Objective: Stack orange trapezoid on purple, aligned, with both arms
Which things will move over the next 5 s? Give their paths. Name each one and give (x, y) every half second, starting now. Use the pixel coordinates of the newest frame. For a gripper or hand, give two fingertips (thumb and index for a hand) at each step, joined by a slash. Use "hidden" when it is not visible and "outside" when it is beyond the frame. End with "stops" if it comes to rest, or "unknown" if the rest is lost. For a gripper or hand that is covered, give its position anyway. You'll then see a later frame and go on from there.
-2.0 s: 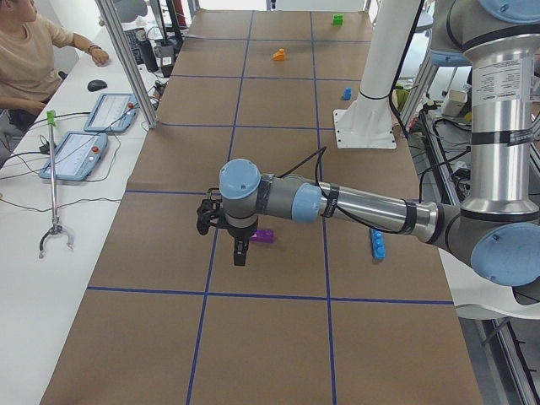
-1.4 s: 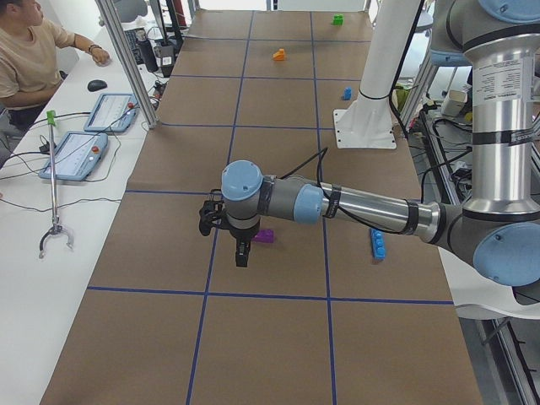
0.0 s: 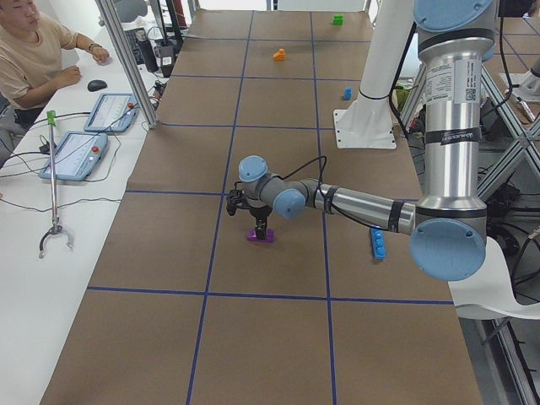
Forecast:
purple trapezoid block: (260, 236) (260, 236) (260, 236) (259, 232) (256, 209) (253, 170) (259, 146) (263, 131) (265, 124) stops
human hand on the left: (76, 69)/(81, 77) (76, 69)/(81, 77) (77, 69)/(82, 77) (77, 69)/(82, 77) (76, 67)/(80, 75) (71, 58)/(75, 65) (55, 28)/(56, 26) (46, 25)/(43, 22) (42, 24)/(38, 21) stops
robot's left gripper: (263, 238)/(266, 217) (267, 243)/(270, 223) (268, 245)/(271, 229) (270, 240)/(271, 233) (267, 215)/(267, 207) (263, 174)/(264, 167) (269, 143)/(270, 137) (273, 133)/(274, 127) (274, 125)/(275, 120) stops

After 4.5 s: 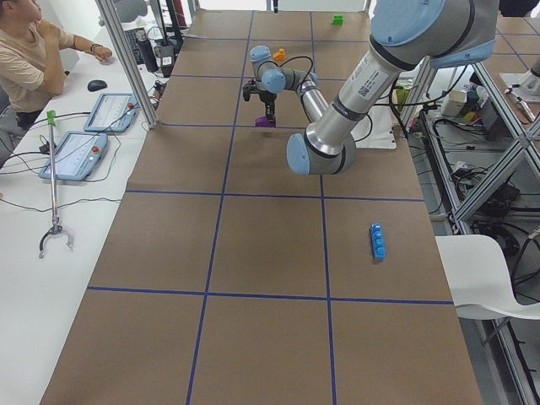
human hand on the left: (40, 24)/(37, 21) (39, 24)/(37, 19) (37, 24)/(37, 16) (33, 24)/(36, 14) (26, 25)/(32, 11) (30, 22)/(34, 10) (34, 19)/(36, 8) (33, 19)/(34, 9) (31, 20)/(32, 11) (29, 21)/(28, 13) (24, 26)/(17, 19)
robot's left gripper: (273, 124)/(274, 119) (275, 123)/(275, 119) (275, 124)/(275, 119) (277, 125)/(278, 120) (278, 125)/(279, 120) (276, 123)/(277, 111) (262, 115)/(262, 102) (258, 115)/(258, 102) (255, 113)/(255, 99) (253, 116)/(253, 102) (257, 133)/(258, 118)
robot's right gripper: (276, 13)/(276, 7) (276, 13)/(276, 7) (276, 13)/(276, 7) (276, 14)/(276, 7) (276, 14)/(276, 8) (276, 14)/(276, 8) (275, 14)/(275, 8) (275, 14)/(275, 8) (275, 15)/(275, 9) (276, 20)/(274, 13) (273, 31)/(272, 24)

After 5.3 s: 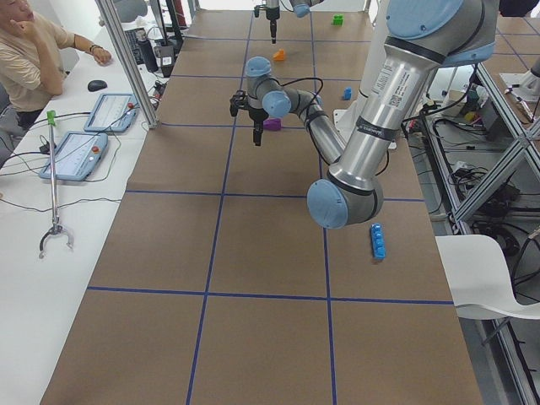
orange trapezoid block: (279, 55) (279, 55) (279, 55) (279, 55) (274, 56) (269, 64) (268, 83) (270, 96) (274, 106) (274, 110) (273, 113)
robot's left gripper: (258, 145)/(261, 129) (258, 148)/(262, 132) (259, 148)/(262, 131) (259, 147)/(262, 131) (256, 151)/(259, 134) (251, 173)/(255, 156) (252, 197)/(256, 179) stops
robot's right gripper: (274, 43)/(274, 36) (277, 53)/(277, 46) (280, 58)/(280, 50) (281, 59)/(281, 52) (280, 58)/(279, 55) (270, 66)/(270, 64) (269, 88)/(269, 85) (276, 106)/(277, 102) (279, 112)/(280, 108) (278, 115)/(279, 111) (276, 117)/(276, 113)

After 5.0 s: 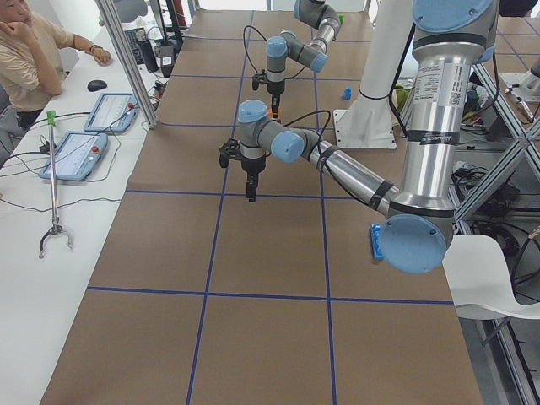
human hand on the left: (12, 30)/(2, 24) (12, 30)/(2, 24) (12, 30)/(2, 24) (12, 30)/(2, 24) (12, 30)/(2, 24) (12, 30)/(2, 24) (12, 30)/(2, 24) (11, 31)/(1, 27) (8, 35)/(1, 35) (23, 42)/(19, 45) (52, 51)/(52, 56)
human hand on the right: (98, 62)/(105, 64) (98, 62)/(105, 64) (98, 62)/(105, 64) (98, 62)/(105, 64) (98, 62)/(105, 64) (98, 62)/(105, 64) (98, 62)/(105, 64) (92, 56)/(98, 58) (78, 42)/(84, 44) (77, 40)/(83, 41) (86, 47)/(92, 49)
robot's left gripper: (252, 201)/(256, 183) (252, 200)/(256, 182) (252, 200)/(256, 182) (252, 199)/(256, 181) (253, 199)/(256, 180) (253, 198)/(257, 179) (254, 197)/(257, 178) (254, 196)/(258, 177) (253, 198)/(259, 179) (248, 218)/(257, 197) (245, 219)/(255, 198)
robot's right gripper: (276, 118)/(276, 114) (277, 119)/(278, 115) (278, 121)/(278, 116) (278, 121)/(278, 117) (277, 121)/(278, 117) (278, 122)/(278, 117) (278, 124)/(278, 115) (277, 113)/(277, 103) (271, 81)/(272, 71) (260, 47)/(261, 38) (257, 31)/(257, 23)

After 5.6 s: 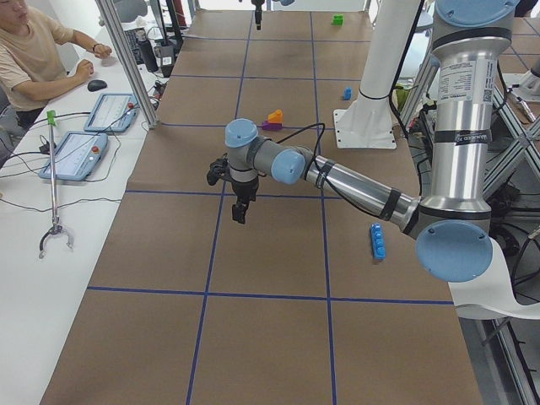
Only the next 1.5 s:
robot's left gripper: (242, 222)/(252, 202) (242, 235)/(252, 211) (246, 260)/(256, 234) (240, 276)/(249, 249)
robot's right gripper: (259, 30)/(260, 21) (264, 18)/(264, 10) (272, 9)/(272, 2) (271, 6)/outside

